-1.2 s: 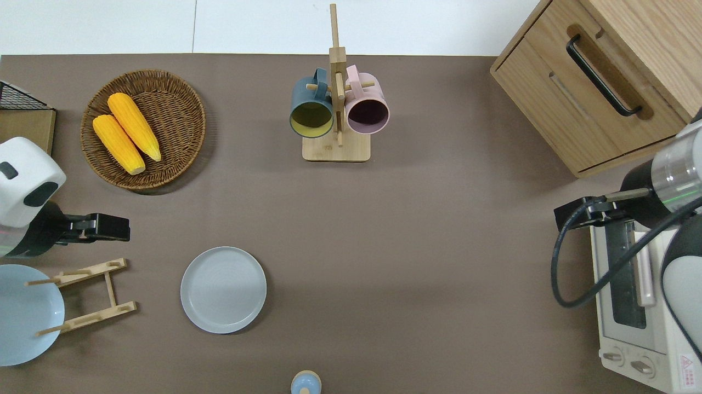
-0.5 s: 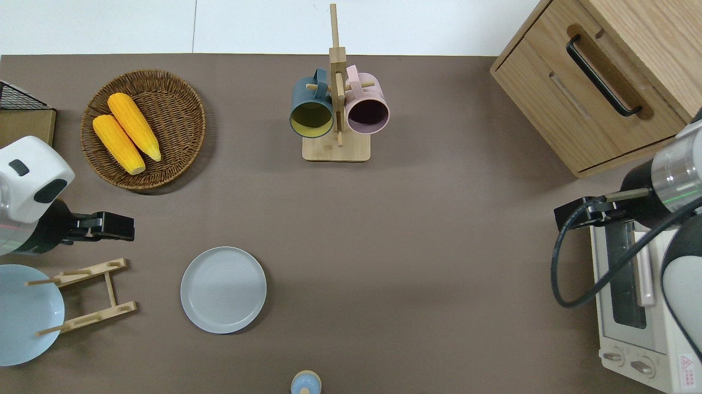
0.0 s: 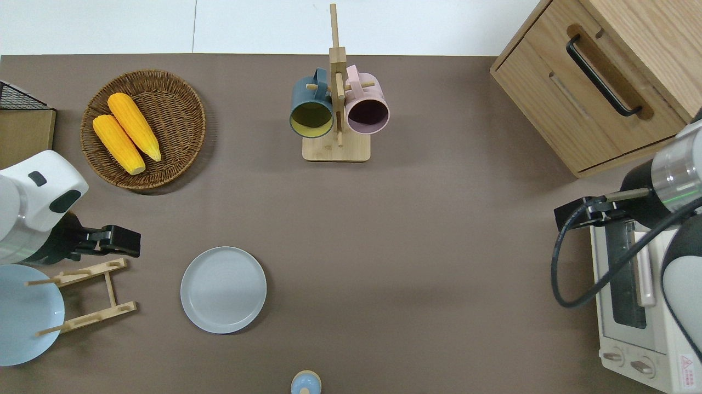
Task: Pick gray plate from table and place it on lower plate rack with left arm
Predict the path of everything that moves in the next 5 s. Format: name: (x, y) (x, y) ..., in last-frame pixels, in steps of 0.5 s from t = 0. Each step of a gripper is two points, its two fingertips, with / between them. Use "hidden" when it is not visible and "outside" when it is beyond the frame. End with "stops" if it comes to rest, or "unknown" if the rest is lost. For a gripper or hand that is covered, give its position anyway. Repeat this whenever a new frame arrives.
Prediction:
gray plate: (224, 290) (224, 290) (224, 290) (224, 290) (224, 290) (224, 290) (226, 287) (223, 275) (209, 257) (183, 255) (147, 269)
robot's left gripper: (137, 251)/(81, 255) (151, 269)/(99, 274) (174, 265)/(129, 271) (194, 275)/(152, 280) (205, 280)/(166, 284) (202, 283)/(177, 285) (191, 284)/(187, 284) (185, 277)/(184, 278) (164, 256)/(162, 256) (140, 252)/(139, 252) (113, 261)/(111, 261)

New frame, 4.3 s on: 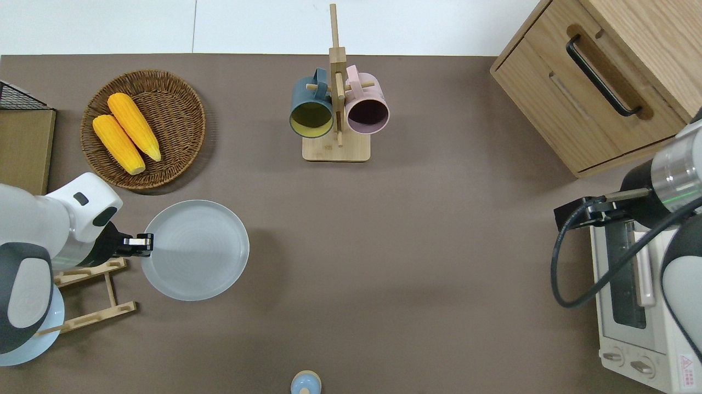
gray plate: (195, 250) (159, 264) (124, 279) (79, 293) (63, 296) (69, 294) (76, 293) stops
robot's left gripper: (147, 251)/(146, 251) (125, 256)/(123, 256) (77, 272)/(75, 272) (20, 282)/(18, 282) (7, 286)/(4, 286) (22, 285)/(19, 285) (47, 287)/(15, 283) (67, 283)/(6, 277) (87, 260)/(23, 260) (134, 237)/(77, 246) (146, 203)/(92, 212)

